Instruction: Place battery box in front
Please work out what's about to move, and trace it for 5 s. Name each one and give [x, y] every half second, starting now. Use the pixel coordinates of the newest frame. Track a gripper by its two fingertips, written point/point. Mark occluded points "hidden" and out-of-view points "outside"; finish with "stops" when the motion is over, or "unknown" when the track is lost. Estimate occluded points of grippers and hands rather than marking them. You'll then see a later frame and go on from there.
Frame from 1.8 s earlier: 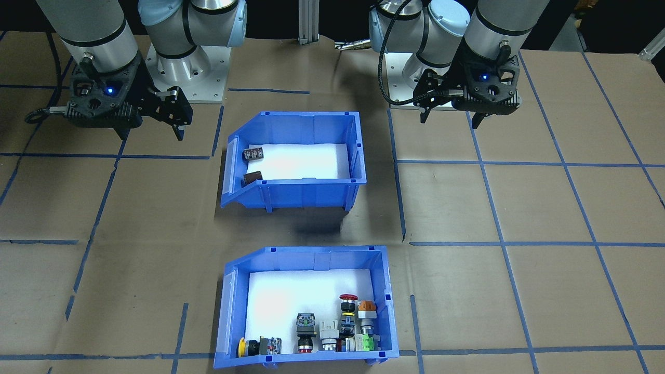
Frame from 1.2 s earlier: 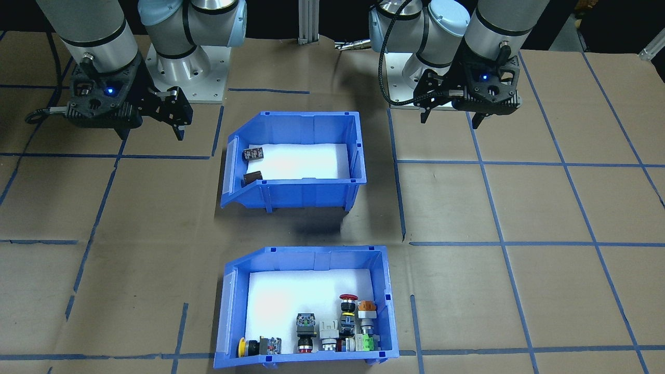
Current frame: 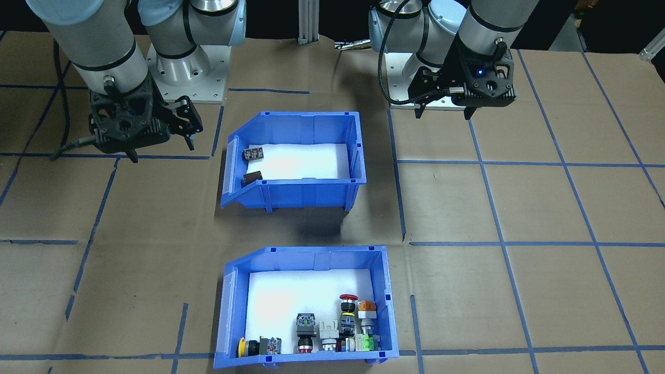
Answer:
blue bin with dark batteries: [295, 161] [295, 161] [295, 161] [295, 161] [295, 161] [295, 161] [295, 161] [295, 161] [296, 160] [323, 184] [358, 217]
blue bin with colorful push buttons: [306, 305] [306, 305] [306, 305] [306, 305] [306, 305] [307, 307] [308, 309] [309, 311] [279, 316] [214, 312] [138, 304]
left gripper: [135, 162]/[192, 149] [168, 209]/[197, 199] [211, 244]/[220, 237] [272, 258]/[277, 251] [334, 272]/[335, 264] [338, 276]/[338, 268] [334, 277]/[334, 271] [329, 279]/[329, 274] [300, 283]/[300, 278] [226, 280]/[226, 275] [136, 274]/[138, 269]
right gripper: [418, 117]/[467, 119] [401, 118]/[424, 117] [382, 115]/[387, 111] [360, 103]/[362, 99] [337, 92]/[338, 88] [329, 100]/[329, 96] [324, 111]/[324, 107] [318, 122]/[318, 118] [313, 122]/[313, 118] [335, 146]/[336, 141] [367, 178]/[368, 173]

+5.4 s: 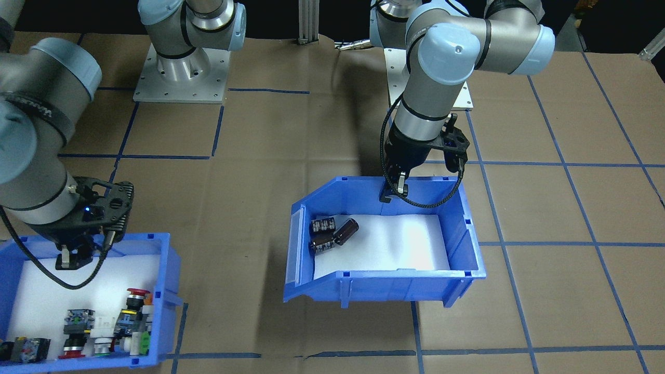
blue bin with dark batteries: [384, 241] [351, 268] [317, 295] [301, 308] stops
blue bin with colorful push buttons: [82, 299] [87, 265] [92, 231] [109, 207] [138, 190] [166, 174] [204, 170] [246, 170] [275, 170] stops
left gripper: [71, 269]/[73, 264] [78, 235]/[79, 230] [85, 201]/[86, 196] [106, 175]/[107, 170] [140, 156]/[141, 152] [174, 137]/[174, 133] [215, 134]/[215, 130] [258, 136]/[258, 132] [284, 138]/[285, 134] [269, 142]/[271, 137] [254, 145]/[257, 140]
right gripper: [391, 202]/[392, 196] [361, 231]/[362, 226] [331, 261]/[332, 256] [333, 263]/[335, 258] [363, 239]/[369, 234] [393, 214]/[402, 210] [409, 178]/[433, 178] [421, 139]/[464, 142] [429, 112]/[486, 118] [427, 115]/[484, 122] [426, 117]/[483, 125]

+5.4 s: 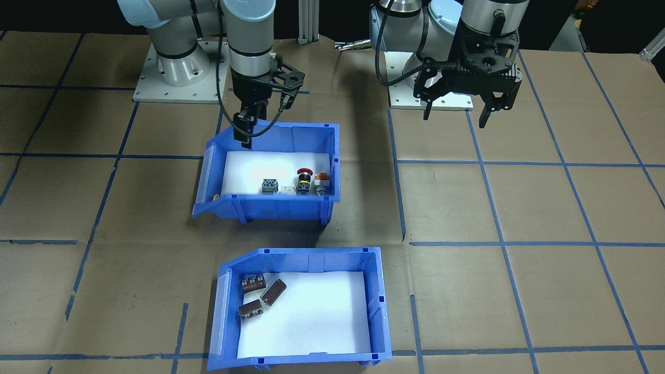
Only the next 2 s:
left gripper: [243, 148]/[247, 142] [186, 144]/[197, 146] [153, 144]/[176, 150] [135, 145]/[173, 154] [118, 147]/[171, 157]

